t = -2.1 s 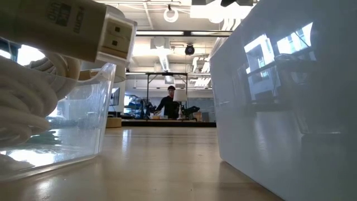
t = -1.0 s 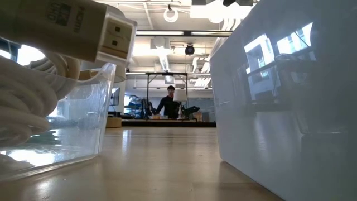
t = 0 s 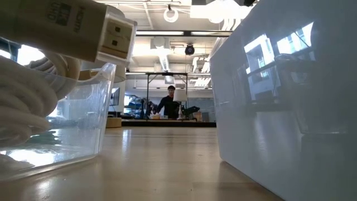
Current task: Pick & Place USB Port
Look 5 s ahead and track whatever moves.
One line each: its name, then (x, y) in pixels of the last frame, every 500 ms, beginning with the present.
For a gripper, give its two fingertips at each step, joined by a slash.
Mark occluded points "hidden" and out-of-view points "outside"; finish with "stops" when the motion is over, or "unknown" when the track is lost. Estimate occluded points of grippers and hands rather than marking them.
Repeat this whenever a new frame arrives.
clear plastic container: (42, 118) (63, 115) (91, 106) (111, 101) stops
coiled white HDMI cable: (45, 75) (66, 73) (112, 82) (126, 82) stops

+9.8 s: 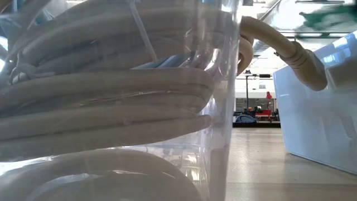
black robot gripper: (300, 15)/(296, 35) outside (237, 4)/(245, 14) outside (262, 2)/(280, 17) (261, 21)/(278, 40) (259, 40)/(278, 58) (260, 53)/(280, 65) (263, 67)/(282, 74) (265, 76)/(285, 81) (266, 79)/(287, 85)

